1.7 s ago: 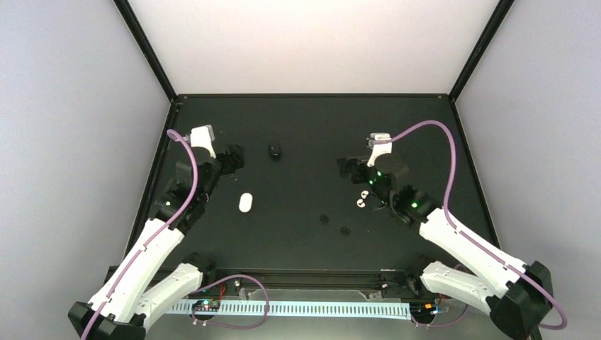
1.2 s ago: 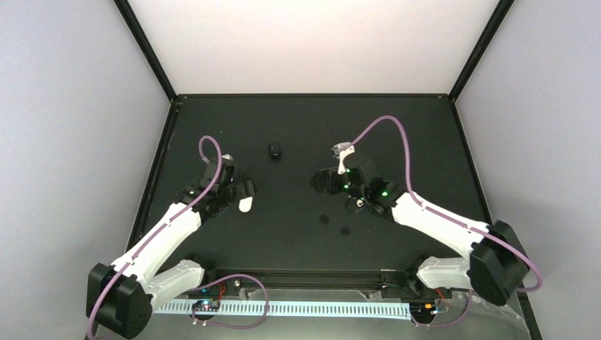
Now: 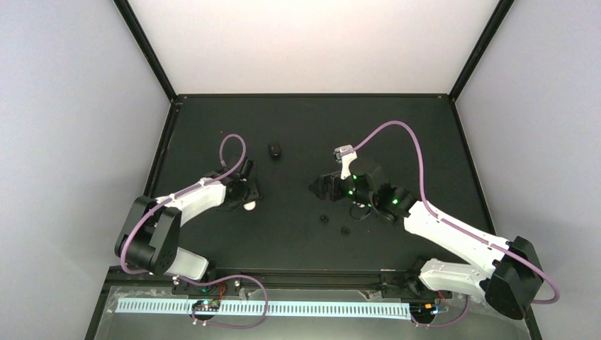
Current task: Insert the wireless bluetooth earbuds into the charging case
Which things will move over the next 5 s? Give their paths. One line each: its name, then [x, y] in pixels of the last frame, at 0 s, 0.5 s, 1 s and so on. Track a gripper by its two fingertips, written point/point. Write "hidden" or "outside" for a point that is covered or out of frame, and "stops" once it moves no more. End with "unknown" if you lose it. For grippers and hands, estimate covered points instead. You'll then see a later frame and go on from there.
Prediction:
white charging case: [249, 201] [252, 198] [253, 197] [253, 197] hidden hidden hidden [295, 193] [304, 195] [308, 194] [310, 193]
left gripper: [258, 194]/[247, 201] [254, 184]/[245, 194] [238, 179]/[235, 193] [225, 180]/[225, 195] [223, 181]/[224, 196] [223, 181]/[224, 196] [225, 181]/[226, 196] [257, 183]/[251, 195] [280, 186]/[275, 196] [299, 191]/[296, 200] [308, 192]/[307, 202]
right gripper: [316, 197]/[309, 186] [304, 201]/[299, 190] [275, 203]/[271, 191] [254, 204]/[248, 191] [251, 206]/[243, 195] [254, 206]/[246, 196] [269, 212]/[261, 202] [297, 201]/[301, 193] [305, 204]/[310, 195] [307, 203]/[313, 194] [308, 203]/[315, 193]

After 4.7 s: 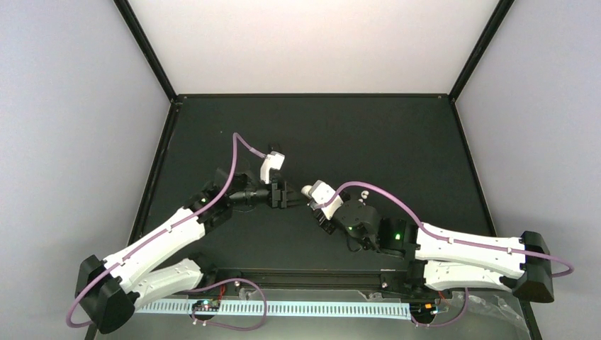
white charging case: [310, 193] [309, 192] [309, 192] [309, 192] [309, 193] [310, 190] [304, 187] [291, 195] [291, 206] stops
left gripper: [307, 193]/[306, 202] [309, 192]/[308, 201] [311, 192]/[310, 201] [312, 192]/[311, 201] [312, 193]/[311, 201] [312, 190]/[311, 198] [305, 186]/[306, 194] [292, 194]/[293, 203] [293, 205]/[292, 214] stops
right gripper: [308, 203]/[315, 193] [308, 202]/[315, 193] [308, 202]/[315, 193] [308, 202]/[315, 193] [308, 205]/[316, 192] [309, 206]/[325, 189] [313, 208]/[337, 184] [307, 212]/[328, 180] [298, 215]/[317, 183] [300, 213]/[318, 180] [304, 207]/[324, 176]

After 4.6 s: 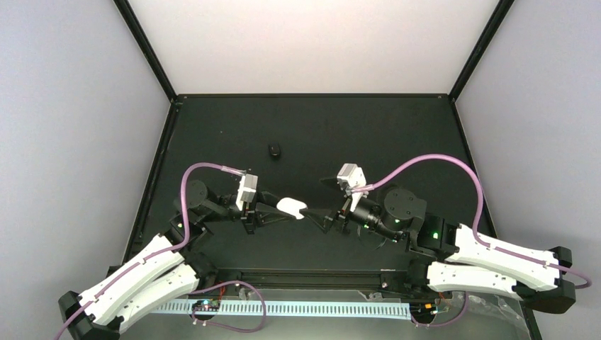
white charging case: [291, 208] [292, 206] [287, 203] [287, 205] [287, 207] [285, 207] [283, 206] stops
left gripper: [293, 207]/[292, 216] [293, 207]/[292, 216] [288, 204]/[289, 213] [288, 206]/[288, 216] [288, 208]/[288, 218] [286, 208]/[287, 218] [284, 206]/[285, 216] stops
right gripper: [300, 211]/[319, 179] [305, 205]/[326, 175] [320, 184]/[344, 167] [303, 206]/[320, 181] [298, 205]/[316, 180] [300, 200]/[320, 176] [318, 197]/[334, 178] [356, 200]/[355, 192] [351, 204]/[347, 197] [348, 204]/[344, 197] [345, 202]/[341, 193]

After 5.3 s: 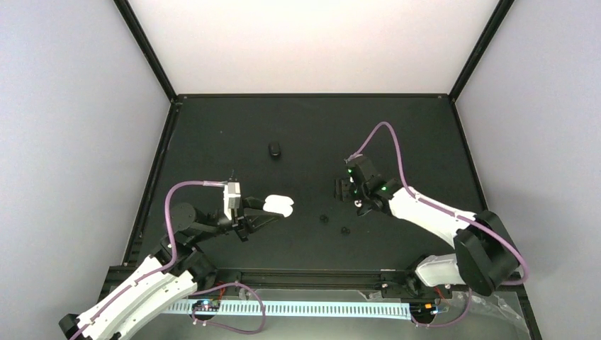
white earbud: [359, 203] [359, 203] hidden hidden hidden hidden hidden hidden hidden hidden [343, 205]
right gripper: [337, 199]/[335, 189] [342, 207]/[339, 195] [344, 208]/[342, 196] [345, 208]/[344, 196] [347, 208]/[345, 196] [349, 208]/[346, 196] [349, 208]/[347, 196] [350, 208]/[347, 196] [351, 208]/[349, 197] [350, 207]/[347, 198] [341, 206]/[340, 200]

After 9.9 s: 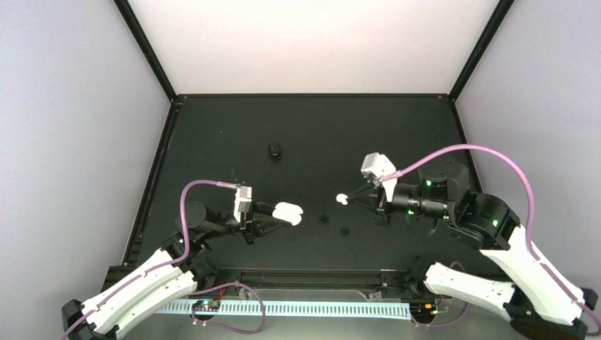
white earbud: [342, 199] [323, 214] [307, 226] [305, 228] [301, 229] [297, 229] [297, 228] [297, 228] [296, 228] [296, 227] hidden
right gripper: [345, 200]/[346, 196] [325, 215]/[326, 211] [309, 227]/[309, 223] [307, 228]/[307, 225] stops

